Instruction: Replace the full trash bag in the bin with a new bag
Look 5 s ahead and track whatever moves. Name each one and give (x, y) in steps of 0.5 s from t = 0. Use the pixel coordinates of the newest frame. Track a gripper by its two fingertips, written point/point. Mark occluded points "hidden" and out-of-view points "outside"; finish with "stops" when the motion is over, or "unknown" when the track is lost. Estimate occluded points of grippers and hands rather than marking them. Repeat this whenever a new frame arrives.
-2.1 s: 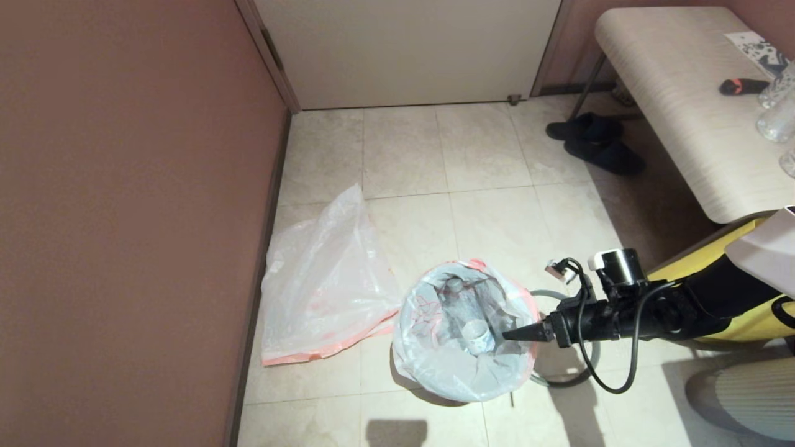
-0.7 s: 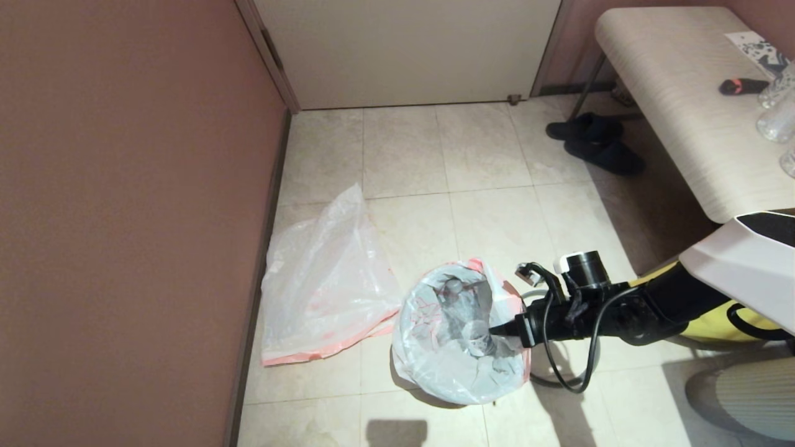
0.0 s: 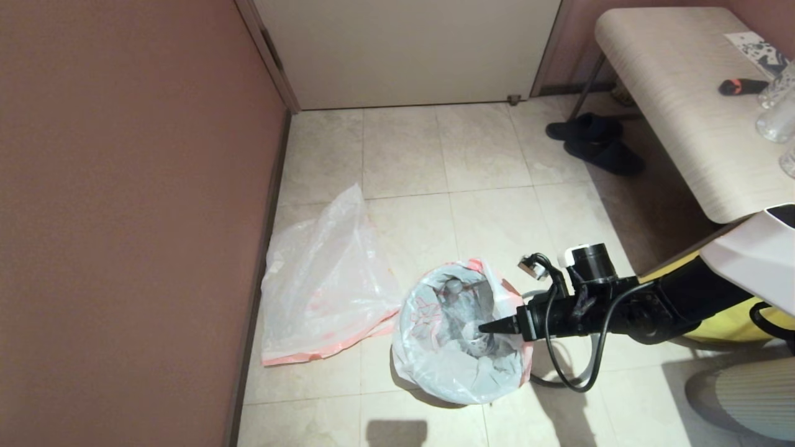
full white trash bag with red drawstring: (462, 333) (461, 333) (461, 332) (462, 332) (458, 324) (454, 309) (477, 264) (553, 182) (576, 182) (565, 224) (560, 218)
robot's right gripper: (481, 327)/(499, 324) (479, 336)/(501, 330) (490, 333)/(490, 333) (483, 307)/(484, 307) (481, 273)/(482, 274) (481, 241)/(482, 241) (516, 155)/(516, 156) outside (614, 100)/(615, 101) (610, 137)/(611, 136) (628, 147)/(629, 146)

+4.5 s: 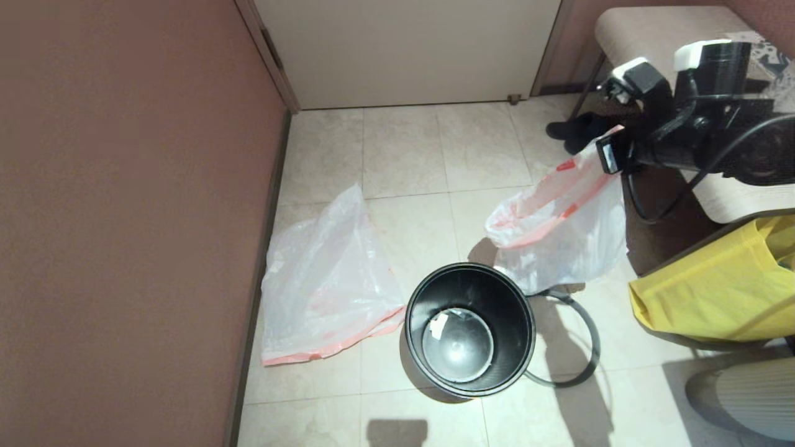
robot's right gripper: (611, 137)/(612, 137) (625, 146)/(626, 145) (639, 185)/(640, 185) (624, 196)/(624, 195) (628, 197)/(644, 172) (644, 216)/(682, 176) (640, 235)/(696, 212) (678, 242)/(682, 242) (690, 296)/(691, 297) (722, 356)/(723, 357) outside

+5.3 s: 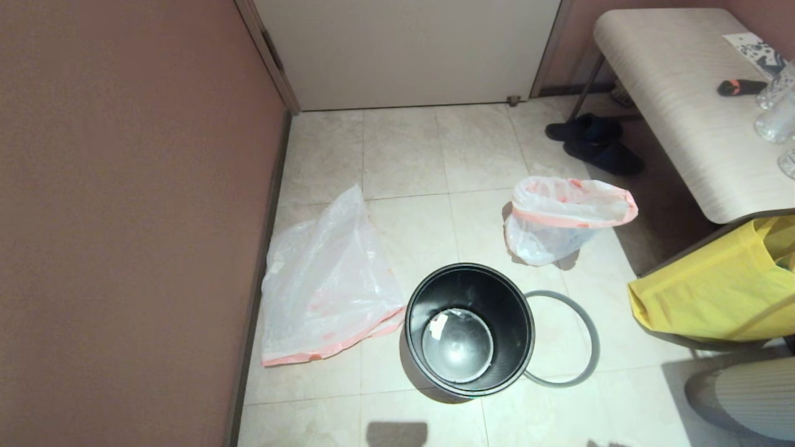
robot's left gripper: outside (76, 357)/(78, 357) (194, 334)/(196, 334) (275, 363)/(276, 363) (308, 387)/(309, 388) (301, 379)/(313, 398) (306, 346)/(323, 376) (311, 345)/(329, 376) (308, 340)/(326, 370) (311, 352)/(312, 353) (313, 343)/(313, 344)

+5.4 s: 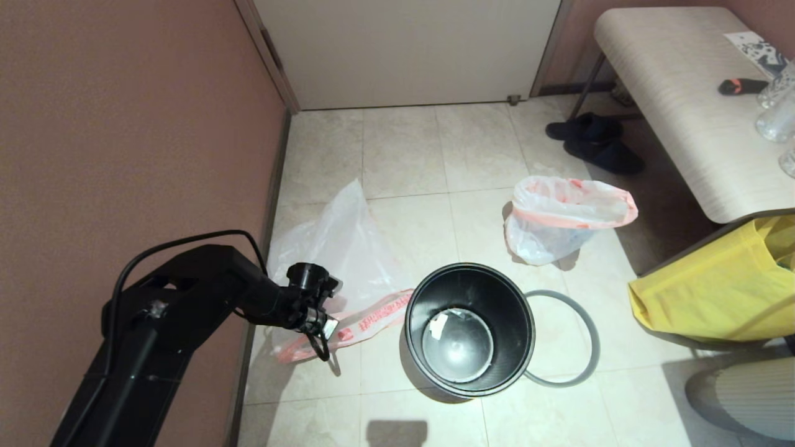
empty white trash bag with red print: (333, 279) (330, 276) (320, 269) (314, 263) (318, 244) (322, 219) (329, 208) (375, 218) (423, 211) (460, 206) (458, 211)
robot's left gripper: (322, 324)/(322, 324) (306, 297)/(306, 298) (288, 254)/(289, 254) (285, 205)/(286, 205) (272, 156)/(274, 156) (249, 109)/(251, 110) (274, 66)/(276, 66) (371, 74)/(373, 74) (400, 23)/(403, 23) (439, 10)/(441, 9) (460, 46)/(462, 46)
robot's right gripper: outside outside outside outside outside outside outside outside outside (775, 243)/(776, 243) (608, 255)/(637, 246)

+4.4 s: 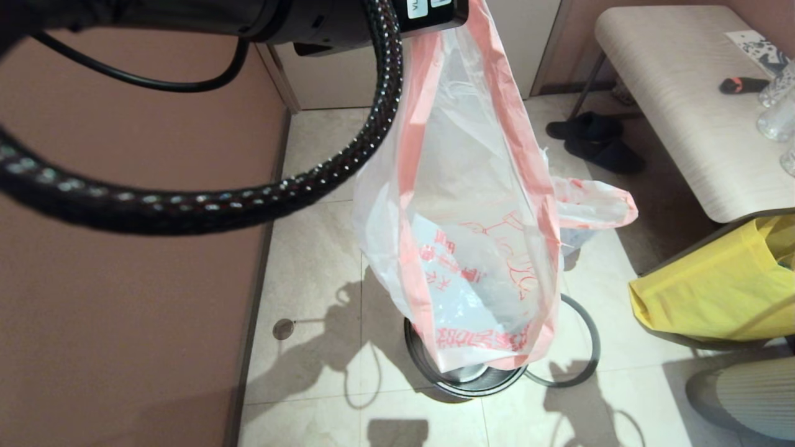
empty white trash bag with red print: (461, 205) (458, 210) (456, 215) (468, 223) (492, 226) (480, 226) (508, 240) (552, 295) (635, 292) (665, 287) (666, 307)
robot's left gripper: (436, 7)/(438, 7) (452, 39)/(454, 39) (479, 58)/(482, 58) (498, 50)/(501, 50) (487, 49)/(489, 49) (477, 54)/(479, 54) (448, 68)/(511, 66) (333, 121)/(418, 126) (242, 228)/(322, 238) (208, 299)/(292, 311) (204, 313)/(288, 323)
robot's right gripper: outside (636, 242)/(658, 241) (535, 235)/(587, 200) (494, 208)/(559, 170) (505, 166)/(547, 146) (537, 177)/(539, 176) (560, 190)/(562, 189) (610, 198)/(611, 197) (725, 129)/(725, 130) outside outside

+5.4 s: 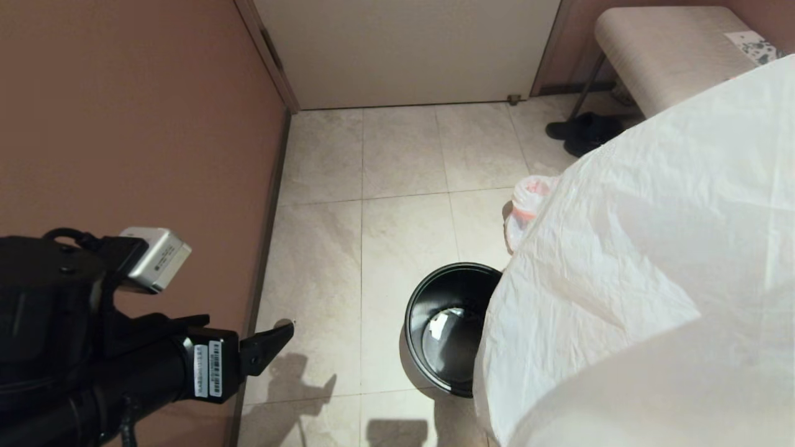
empty white trash bag with red print: (677, 298) (659, 298) (634, 315) (608, 333) (600, 327) (590, 309) (588, 312) (599, 314) (613, 310) (638, 303) (658, 288)
robot's left gripper: (202, 316)/(287, 326) (200, 314)/(286, 325) (201, 314)/(287, 325) (205, 310)/(290, 319) (202, 307)/(287, 316) (200, 306)/(286, 315) (199, 305)/(285, 316) (193, 305)/(280, 317) (183, 303)/(272, 314) (181, 304)/(270, 316) (198, 301)/(285, 317)
robot's right gripper: outside outside (711, 193)/(711, 196) (665, 199)/(664, 201) (622, 215)/(621, 216) (649, 190)/(649, 190) (669, 255)/(669, 253) (725, 234)/(726, 232) (782, 190)/(782, 188) outside outside

